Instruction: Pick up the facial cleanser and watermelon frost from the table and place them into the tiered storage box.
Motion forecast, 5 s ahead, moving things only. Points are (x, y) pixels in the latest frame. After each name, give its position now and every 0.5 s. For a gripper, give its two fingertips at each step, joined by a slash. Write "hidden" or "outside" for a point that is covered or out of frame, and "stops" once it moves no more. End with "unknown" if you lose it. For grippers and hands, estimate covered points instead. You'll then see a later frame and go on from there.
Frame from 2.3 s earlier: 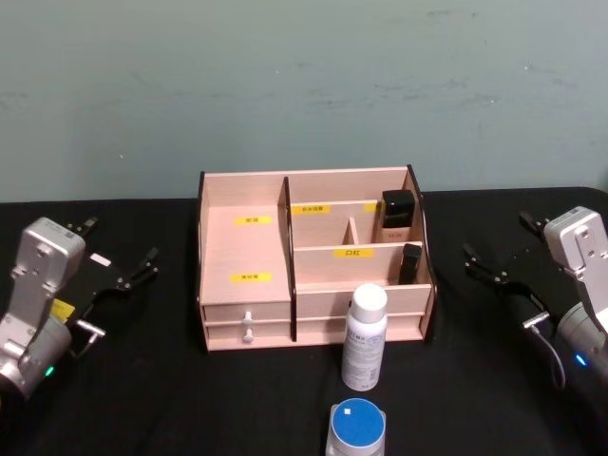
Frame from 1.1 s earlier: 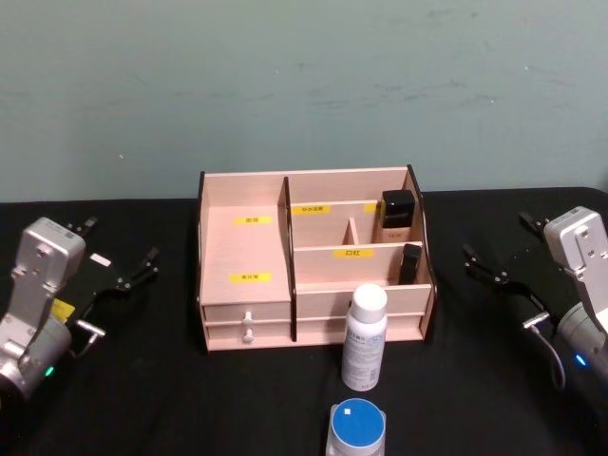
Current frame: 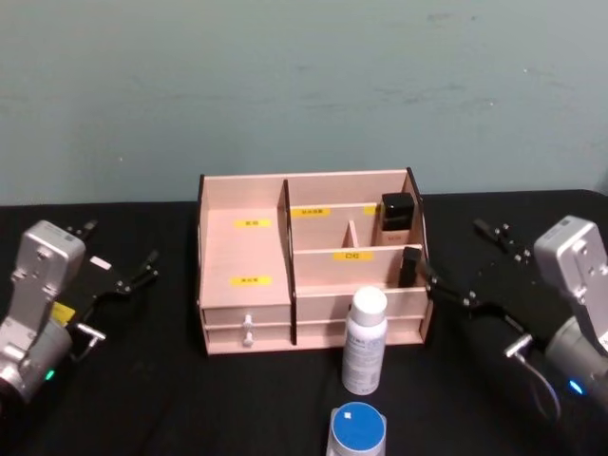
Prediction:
white bottle: (365, 338) (365, 338) (365, 338) (365, 338) (365, 338) (365, 338) (365, 338) (364, 337) (364, 333) (363, 329) (357, 257)
robot's right gripper: (430, 261)/(483, 221) (379, 303)/(430, 259) (370, 327)/(417, 288) (355, 343)/(400, 302) (349, 343)/(393, 303) (342, 341)/(384, 303) (335, 346)/(375, 308) (337, 342)/(373, 309) (343, 336)/(367, 313) (339, 329)/(363, 307) (329, 255)/(355, 231)

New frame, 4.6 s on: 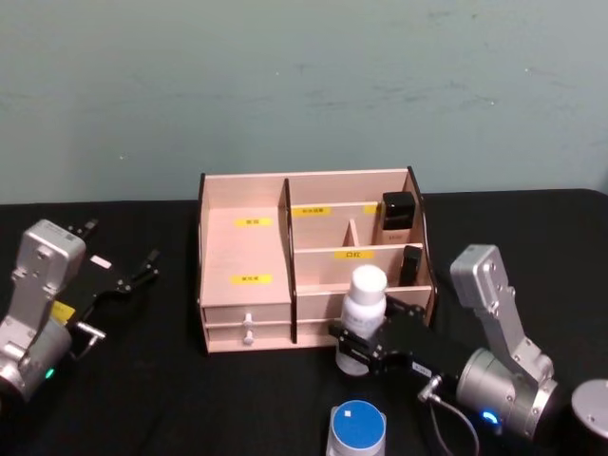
white bottle: (361, 319) (359, 246) (360, 196) (344, 186) (329, 188) (322, 190) (323, 189) (323, 189) (322, 190) (325, 195) (326, 203)
robot's right gripper: (337, 320)/(361, 297) (329, 241)/(355, 217) (335, 190)/(363, 168) (317, 182)/(344, 160) (301, 190)/(327, 169) (298, 192)/(323, 172) (299, 191)/(324, 171) (300, 190)/(325, 171) (299, 191)/(323, 172) (302, 196)/(326, 177) (305, 201)/(328, 184)

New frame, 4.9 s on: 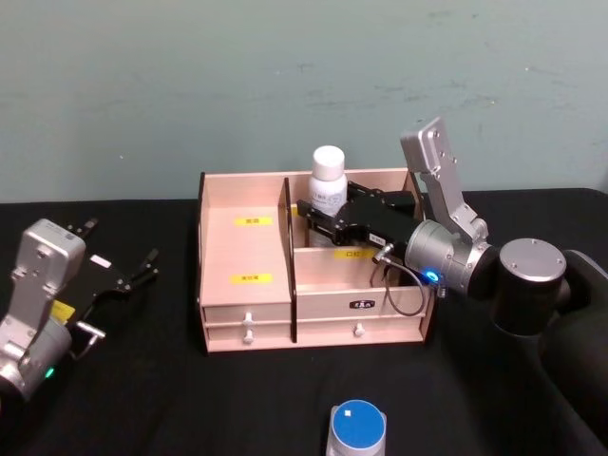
white bottle: (327, 201) (324, 211) (324, 218) (323, 219) (322, 218) stops
robot's right gripper: (305, 201)/(328, 183) (301, 210)/(324, 192) (299, 219)/(322, 201) (298, 220)/(321, 202) (294, 222)/(332, 192) (301, 191)/(341, 156) (312, 162)/(355, 124) (348, 183)/(391, 142) (351, 265)/(387, 223) (289, 387)/(326, 328) (286, 394)/(323, 332)

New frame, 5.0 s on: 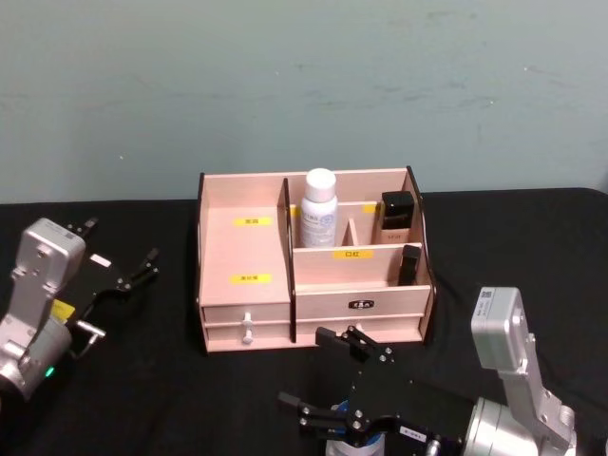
robot's right gripper: (286, 394)/(323, 332) (310, 383)/(346, 321) (311, 382)/(347, 320) (318, 383)/(354, 324) (346, 435)/(380, 370) outside/(389, 410) (386, 453)/(422, 391) (391, 436)/(428, 383) (381, 428)/(417, 378) (365, 428)/(400, 378) (354, 428)/(388, 377)

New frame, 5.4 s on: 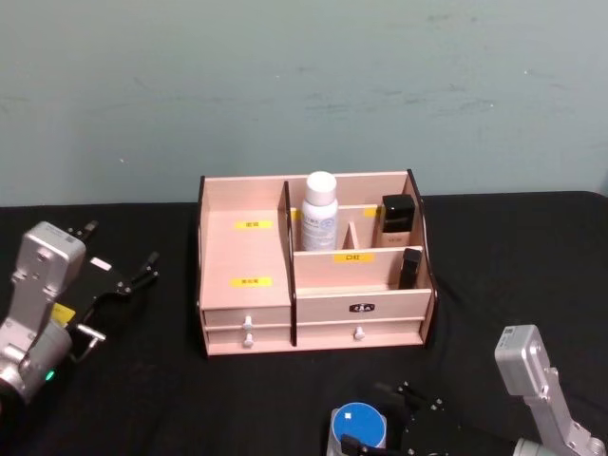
clear jar with blue lid: (356, 434) (356, 434) (356, 434) (355, 434) (353, 435) (351, 437) (349, 438) (350, 430) (340, 408) (312, 365) (292, 321)
robot's right gripper: (347, 433)/(381, 383) (337, 441)/(370, 390) (336, 446)/(368, 396) (335, 450)/(367, 399) (331, 452)/(363, 401) (333, 447)/(361, 403) (337, 444)/(361, 405) (338, 442)/(362, 403) (337, 413)/(362, 375) (304, 364)/(330, 329) (279, 311)/(307, 280)

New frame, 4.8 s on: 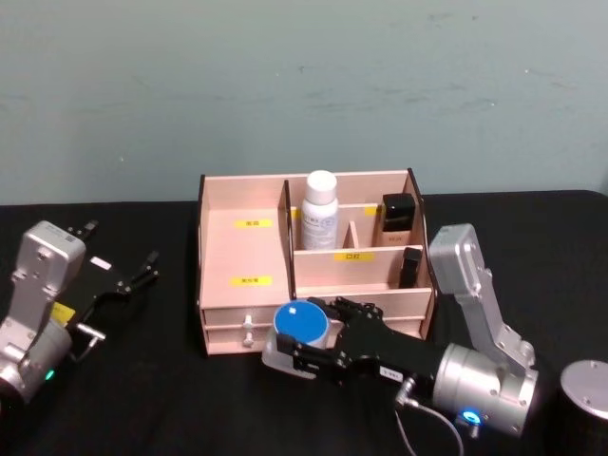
clear jar with blue lid: (295, 339) (287, 295) (282, 266) (273, 248) (254, 254) (244, 257) (234, 275) (238, 275) (244, 268) (245, 260) (247, 259)
robot's right gripper: (285, 332)/(313, 299) (277, 284)/(306, 256) (270, 258)/(297, 232) (261, 237)/(288, 213) (241, 242)/(267, 217) (232, 250)/(259, 225) (215, 274)/(244, 247) (224, 271)/(254, 244) (227, 263)/(258, 238) (231, 255)/(261, 230) (232, 254)/(263, 230)

